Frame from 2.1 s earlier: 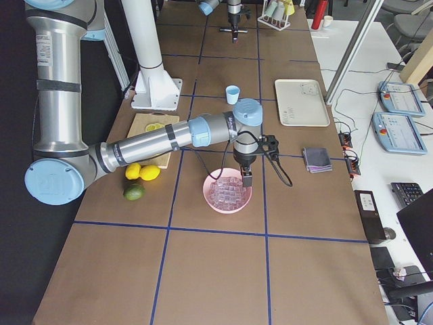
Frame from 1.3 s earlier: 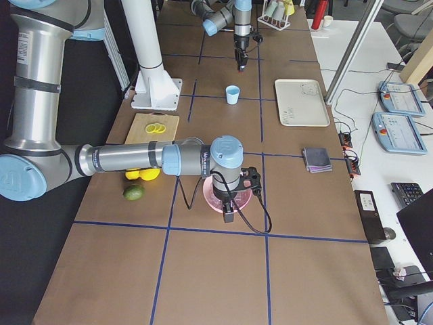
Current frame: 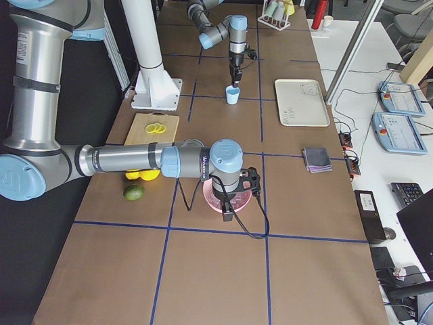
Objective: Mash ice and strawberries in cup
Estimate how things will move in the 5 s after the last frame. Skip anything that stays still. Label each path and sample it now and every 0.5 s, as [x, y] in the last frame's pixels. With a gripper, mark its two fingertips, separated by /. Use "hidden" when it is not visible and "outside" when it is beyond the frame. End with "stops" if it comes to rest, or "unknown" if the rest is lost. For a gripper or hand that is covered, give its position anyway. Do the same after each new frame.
robot's left gripper: [233, 85]/[235, 87] [232, 80]/[237, 86] [237, 64]/[240, 71] [246, 41]/[247, 47] [248, 25]/[246, 32] [248, 18]/[245, 25] [246, 22]/[245, 29] [243, 25]/[243, 31] [240, 28]/[241, 34] [240, 30]/[240, 36] [239, 32]/[239, 36]
robot's right gripper: [222, 193]/[226, 216] [223, 192]/[227, 215] [223, 194]/[226, 218] [224, 198]/[227, 222] [226, 198]/[229, 222] [230, 197]/[232, 221] [231, 196]/[233, 220] stops

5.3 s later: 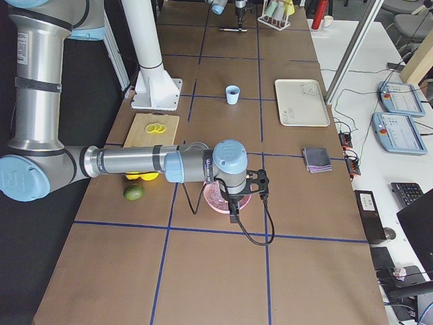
metal muddler with black tip: [233, 30] [235, 24] [248, 20] [250, 26] [248, 35] [247, 43] [247, 50] [245, 56] [242, 63] [240, 70] [238, 74]
robot's left gripper: [239, 33]/[238, 34] [241, 27]/[240, 29] [257, 20]/[255, 21] [261, 32]/[259, 33] [257, 30]/[255, 31] [253, 34]/[250, 35] [253, 38]/[250, 39] [248, 53]/[245, 54] [246, 60]/[243, 61] [246, 63]/[243, 64] [245, 66]/[242, 67]

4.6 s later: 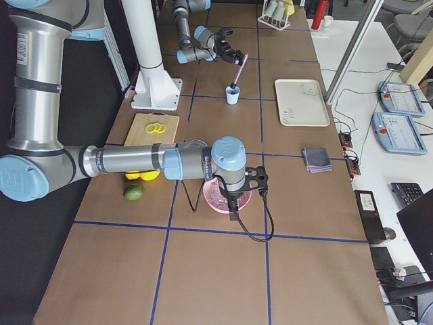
metal muddler with black tip: [239, 71] [238, 75] [238, 78] [238, 79] [238, 79] [240, 74] [246, 62] [253, 50] [256, 39] [247, 33] [238, 28]
robot's left gripper: [246, 63]/[243, 65] [244, 67]/[241, 68] [244, 70]/[241, 71] [244, 72]/[241, 73] [245, 72]/[242, 73] [247, 66]/[244, 67] [255, 47]/[252, 48] [270, 40]/[268, 39] [265, 37]/[265, 36] [256, 30]/[257, 30] [243, 31]/[244, 31]

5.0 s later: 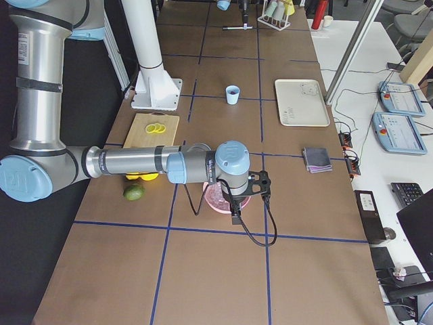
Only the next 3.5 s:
robot's left gripper: [243, 31]/[244, 31] [240, 29]/[240, 31] [239, 29]/[239, 31] [240, 28]/[239, 31] [240, 25]/[239, 30] [243, 11]/[241, 17] outside outside

